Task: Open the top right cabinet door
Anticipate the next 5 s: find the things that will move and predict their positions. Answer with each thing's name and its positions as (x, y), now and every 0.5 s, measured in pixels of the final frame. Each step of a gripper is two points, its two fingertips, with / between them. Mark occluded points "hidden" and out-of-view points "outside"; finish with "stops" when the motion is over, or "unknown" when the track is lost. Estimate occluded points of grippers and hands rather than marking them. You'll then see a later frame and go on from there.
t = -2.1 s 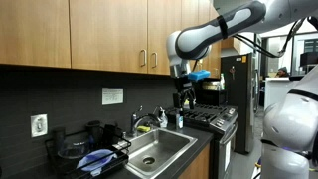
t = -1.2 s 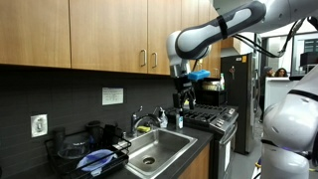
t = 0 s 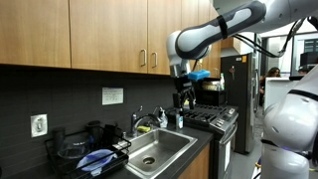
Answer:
gripper: (191, 110)/(182, 116) (191, 110)/(182, 116) (184, 110)/(175, 114) (172, 102)/(163, 102) (173, 89)/(165, 88) (175, 86)/(167, 85) (174, 85)/(167, 84) (170, 76)/(162, 74) (169, 65)/(161, 62) (167, 61)/(159, 58) (170, 63)/(162, 61)

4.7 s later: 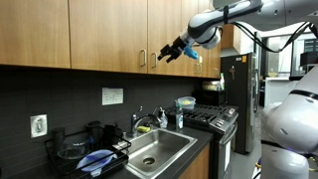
gripper: (167, 62)/(159, 60) (171, 63)/(163, 61) (171, 61)/(162, 59) (167, 59)/(159, 58) (165, 64)/(157, 62) (162, 58)/(154, 56) (162, 56)/(154, 53) (161, 57)/(153, 55) (158, 56)/(150, 55) (157, 58)/(149, 57) (156, 59)/(150, 58)

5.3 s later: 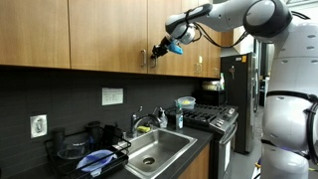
wooden cabinet door: (164, 37) (164, 37) (164, 37) (165, 37) (166, 37) (168, 37) (170, 37) (173, 37) (176, 37) (181, 37) (185, 37)
gripper: (155, 59)/(152, 58) (154, 58)/(153, 58) (154, 58)/(153, 58) (155, 58)/(154, 58) (159, 58)/(158, 58) (163, 58)/(162, 57) (166, 57)/(165, 57) (171, 57)/(170, 57) (177, 57)/(176, 57) (185, 57)/(184, 57) (192, 57)/(191, 57)

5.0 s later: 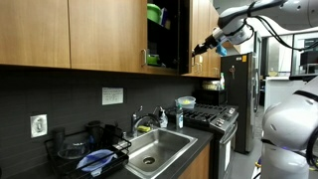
wooden cabinet door: (185, 37) (188, 37) (190, 37) (193, 37) (195, 37) (196, 37) (197, 37) (199, 37) (200, 37) stops
gripper: (192, 57)/(191, 57) (195, 58)/(194, 57) (199, 58)/(198, 58) (202, 58)/(202, 58) (207, 59)/(206, 59) (208, 59)/(207, 59) (209, 59)/(209, 59) (212, 60)/(211, 59) (214, 60)/(213, 60) (215, 60)/(215, 60) (216, 61)/(216, 60)

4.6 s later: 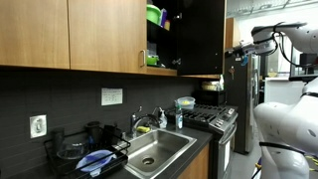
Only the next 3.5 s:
gripper: (216, 60)/(215, 60) (216, 61)/(216, 60) (216, 60)/(216, 60) (215, 62)/(215, 61) (215, 66)/(214, 62) stops

